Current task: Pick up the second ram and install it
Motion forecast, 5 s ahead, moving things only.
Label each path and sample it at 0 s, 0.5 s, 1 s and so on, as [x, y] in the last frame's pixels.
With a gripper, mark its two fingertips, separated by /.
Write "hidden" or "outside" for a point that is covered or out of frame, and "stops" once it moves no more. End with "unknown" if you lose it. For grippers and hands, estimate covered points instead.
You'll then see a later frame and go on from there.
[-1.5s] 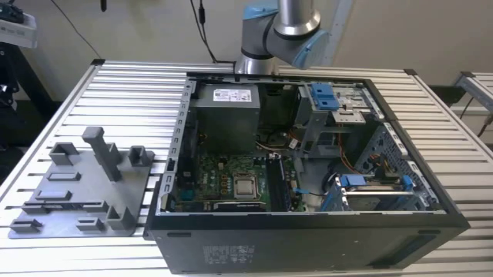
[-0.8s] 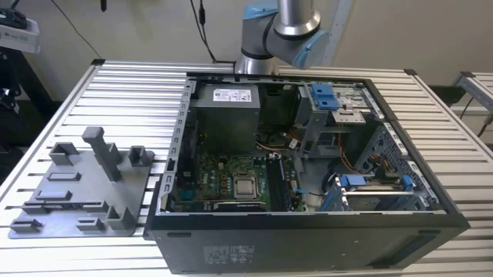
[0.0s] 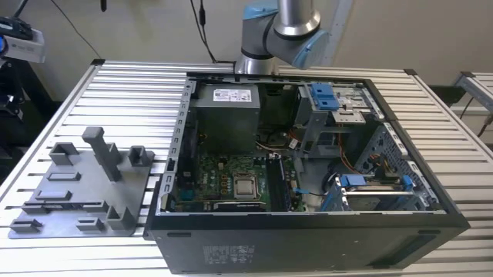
gripper: [22, 136]/[7, 157] [25, 139]/[10, 160] [27, 141]/[12, 162] [29, 143]/[15, 164] [31, 146]/[17, 166] [32, 148]/[19, 169] [34, 150]/[21, 171] [35, 152]/[23, 172] [37, 154]/[25, 174] [38, 155]/[26, 176] [39, 157]/[28, 177]

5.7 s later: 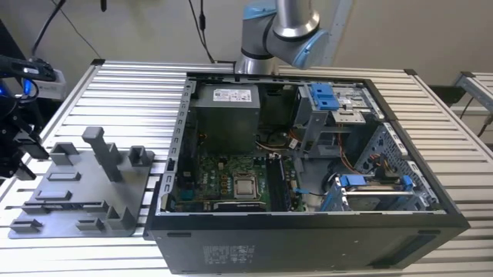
gripper: [41, 159]/[30, 180] [43, 162]/[32, 182] [45, 165]/[35, 185] [47, 168]/[37, 188] [50, 171]/[40, 191] [52, 174]/[42, 193] [55, 177]/[45, 196] [57, 179]/[47, 199] [57, 181]/[48, 200] [57, 182]/[48, 201] [59, 185]/[50, 204]

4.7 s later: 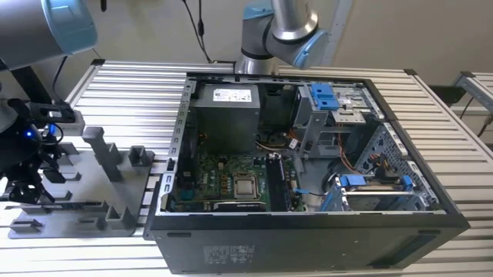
gripper: [58, 183]/[49, 202] [60, 186]/[51, 205] [61, 189]/[52, 208] [62, 193]/[54, 212] [62, 194]/[54, 213] [62, 196]/[54, 215] [63, 197]/[55, 216] [64, 197]/[56, 216] [64, 197]/[56, 216] [62, 202]/[58, 211] [61, 205]/[60, 208]

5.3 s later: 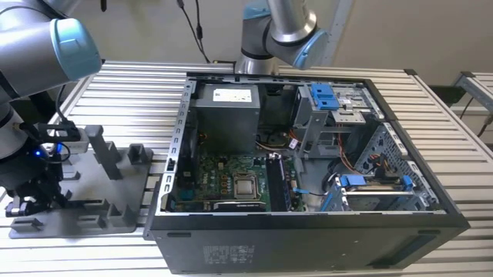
gray RAM stick: [63, 205] [63, 205] [63, 205] [62, 204] [60, 202] [57, 199] [55, 197] [53, 195] [52, 194] stops
gripper: [61, 205]/[60, 208] [61, 206]/[60, 208] [61, 206]/[60, 208] [60, 205]/[59, 207] [59, 203]/[58, 205] [56, 200]/[55, 203] [54, 198]/[53, 201] [52, 197]/[51, 199] [51, 195]/[50, 197] stops

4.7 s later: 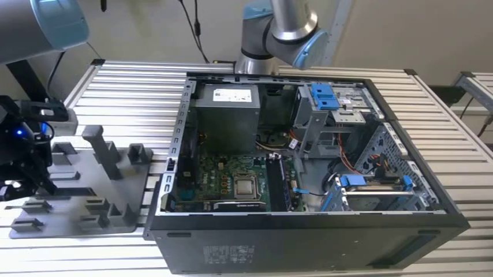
gray RAM stick: [51, 192] [49, 191] [48, 189] [46, 186] [44, 183] [42, 180] [39, 177] [36, 173] [33, 168] [30, 163] [26, 158]
gripper: [50, 193]/[49, 195] [49, 191]/[48, 194] [47, 189]/[46, 192] [45, 187]/[44, 189] [43, 184]/[42, 186] [40, 181]/[39, 183] [37, 178]/[36, 180] [34, 174]/[32, 176] [30, 170]/[29, 172] [26, 165]/[25, 167] [22, 160]/[20, 162]

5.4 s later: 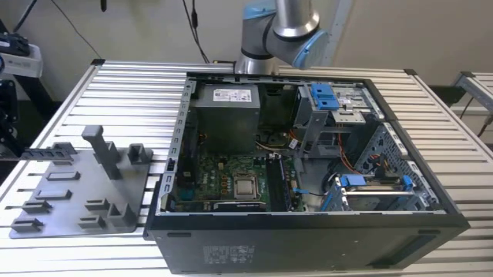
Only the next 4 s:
gray RAM stick: [23, 155] [18, 148] [14, 141] [9, 135] [5, 128] [2, 120] [1, 116] stops
gripper: [18, 156]/[16, 158] [12, 149]/[11, 152] [7, 143]/[5, 145] [1, 136]/outside outside outside outside outside outside

